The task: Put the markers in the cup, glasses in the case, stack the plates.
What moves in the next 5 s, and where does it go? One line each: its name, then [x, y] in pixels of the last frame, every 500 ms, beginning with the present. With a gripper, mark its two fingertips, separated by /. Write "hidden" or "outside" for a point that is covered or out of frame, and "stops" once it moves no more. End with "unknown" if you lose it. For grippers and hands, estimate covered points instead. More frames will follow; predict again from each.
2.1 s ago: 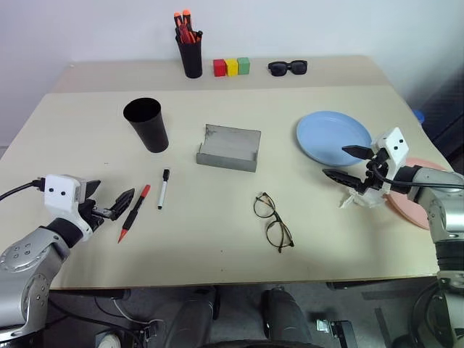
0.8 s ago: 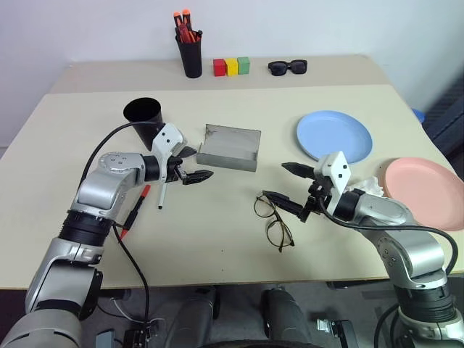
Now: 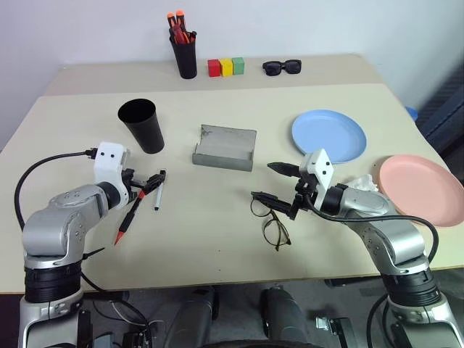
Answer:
red and black pen: [130, 215] [130, 215] [115, 160] [98, 91] [101, 56] [119, 74] [149, 98] [168, 126] stops
left gripper: [136, 174]/[164, 175] [109, 215]/[135, 215] [111, 172]/[125, 171] [100, 111]/[109, 110] [106, 75]/[112, 74] [115, 85]/[125, 84] [112, 95]/[135, 93] [110, 92]/[138, 89] [110, 80]/[140, 80] [136, 85]/[166, 89] [155, 111]/[182, 116]
right gripper: [267, 165]/[251, 192] [267, 180]/[255, 212] [257, 158]/[242, 190] [247, 128]/[226, 159] [238, 105]/[211, 132] [236, 110]/[208, 133] [234, 111]/[205, 135] [232, 113]/[203, 137] [230, 114]/[202, 138] [232, 116]/[204, 140] [234, 118]/[207, 141]

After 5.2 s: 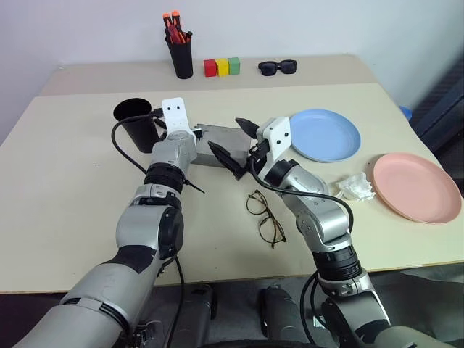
red and black pen: [167, 126] hidden hidden hidden hidden hidden hidden hidden [21, 109] [64, 131] [136, 168]
gray glasses case: [221, 148] [221, 148] [220, 148] [220, 148] [220, 148] [214, 131] [218, 127] [219, 131] [220, 136] stops
left gripper: [162, 122]/[188, 127] [164, 127]/[185, 132] [169, 129]/[181, 132] [175, 129]/[183, 131] [170, 128]/[189, 134] [172, 129]/[187, 133] [167, 129]/[174, 131] [114, 134]/[120, 134] [60, 139]/[66, 136] [57, 149]/[70, 146] [86, 162]/[112, 161]
right gripper: [235, 119]/[208, 141] [237, 120]/[209, 143] [238, 122]/[211, 144] [239, 122]/[211, 144] [238, 122]/[210, 145] [238, 123]/[210, 145] [238, 123]/[211, 145] [240, 125]/[213, 147] [241, 127]/[215, 149] [241, 128]/[214, 151] [238, 130]/[212, 153]

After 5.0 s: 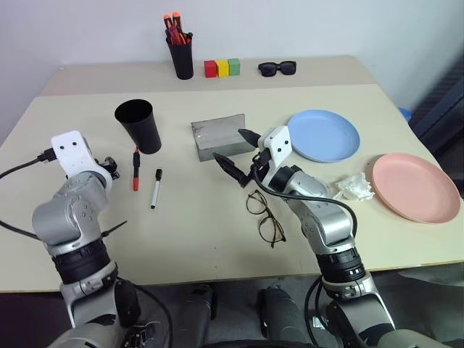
red and black pen: [136, 168] [135, 168] [131, 169] [81, 114] [99, 69] [118, 83] [127, 100] [137, 116] [140, 116] stops
white marker with black cap: [155, 189] [155, 189] [155, 189] [157, 188] [155, 189] [154, 189] [154, 189] [154, 189] [155, 189] [154, 189] [155, 115]
left gripper: [86, 162]/[112, 161] [108, 163]/[135, 163] [123, 164]/[137, 164] [77, 110]/[85, 109] [95, 64]/[102, 62] [114, 78]/[120, 76] [113, 75]/[137, 77] [112, 67]/[158, 72] [130, 148]/[163, 150] [145, 183]/[158, 183] [151, 109]/[158, 108]
right gripper: [238, 130]/[212, 153] [238, 130]/[212, 152] [237, 132]/[211, 154] [224, 124]/[201, 154] [213, 116]/[190, 149] [216, 117]/[192, 149] [222, 118]/[198, 149] [228, 118]/[204, 149] [232, 131]/[213, 163] [231, 140]/[213, 173] [228, 145]/[211, 179]

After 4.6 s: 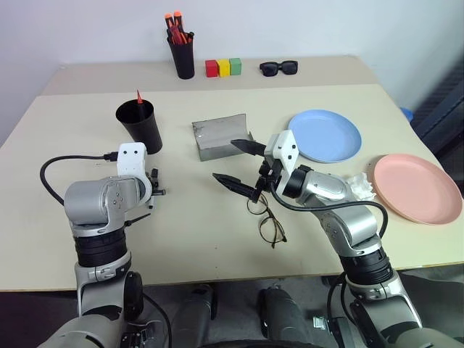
white marker with black cap: [153, 189] [156, 97] [132, 80] [130, 101] [139, 124] [140, 127] stops
gray glasses case: [223, 138] [223, 138] [223, 138] [223, 138] [223, 138] [222, 138] [224, 138] [224, 143] [216, 173] [213, 180] [211, 178]
left gripper: [148, 184]/[156, 184] [152, 91]/[159, 89] [127, 74]/[134, 72] [114, 78]/[126, 77] [151, 80]/[166, 81] [203, 113]/[216, 121] [212, 138]/[225, 151] [217, 156]/[224, 165] [205, 185]/[211, 194] [203, 183]/[206, 197] [197, 201]/[202, 215]
right gripper: [231, 141]/[212, 174] [228, 146]/[211, 180] [222, 126]/[200, 157] [220, 118]/[195, 148] [225, 119]/[200, 149] [248, 128]/[225, 158] [268, 147]/[248, 178] [288, 156]/[267, 185] [281, 172]/[263, 200] [280, 191]/[263, 215] [269, 207]/[264, 215]

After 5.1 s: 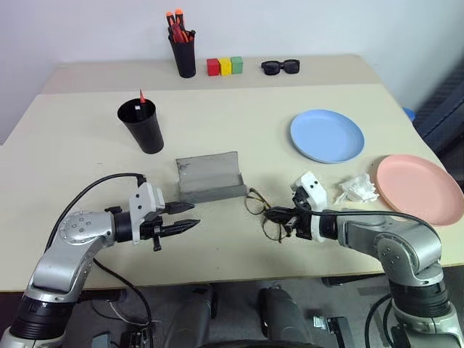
gray glasses case: [210, 178] [208, 178] [204, 179] [204, 179] [207, 178] [206, 179] [207, 185] [208, 193] [210, 204] stops
tortoiseshell eyeglasses: [266, 215] [273, 209] [220, 157] [207, 181] [205, 186] [204, 186] hidden hidden hidden hidden hidden
blue plate: [326, 136] [326, 136] [322, 133] [322, 133] [326, 135] [324, 134] [324, 134] [324, 134] [325, 135] [326, 132] [350, 130]
left gripper: [195, 206]/[201, 220] [193, 205]/[199, 219] [162, 198]/[170, 210] [163, 196]/[173, 207] [166, 163]/[170, 166] [207, 132]/[210, 135] [203, 153]/[205, 156] [196, 173]/[198, 176] [198, 189]/[200, 192] [224, 178]/[226, 181] [234, 182]/[236, 185]
right gripper: [266, 210]/[264, 214] [273, 207]/[270, 210] [220, 155]/[218, 159] [208, 177]/[207, 181] [212, 139]/[212, 174] [252, 173]/[243, 209] [260, 174]/[249, 208] [266, 169]/[252, 202] [285, 156]/[270, 183] [327, 140]/[315, 156] [342, 156]/[339, 161]

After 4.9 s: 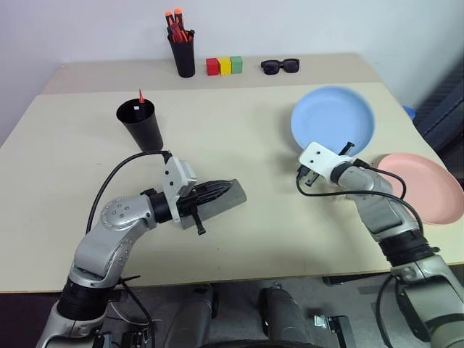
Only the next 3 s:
blue plate: [333, 124] [419, 156] [431, 177] [427, 189] stops
crumpled white tissue: [357, 189] [358, 189] [360, 189] [367, 189] [396, 183] [413, 181] [415, 186]
left gripper: [231, 182]/[233, 185] [249, 181]/[251, 184] [251, 183]/[254, 185] [253, 184]/[255, 186] [260, 181]/[261, 184] [246, 176]/[248, 178] [165, 169]/[168, 171]
right gripper: [326, 151]/[323, 156] [407, 179]/[404, 184] [397, 185]/[379, 192] [378, 184]/[350, 198] [398, 178]/[386, 187] [399, 169]/[392, 179] [341, 152]/[325, 167]

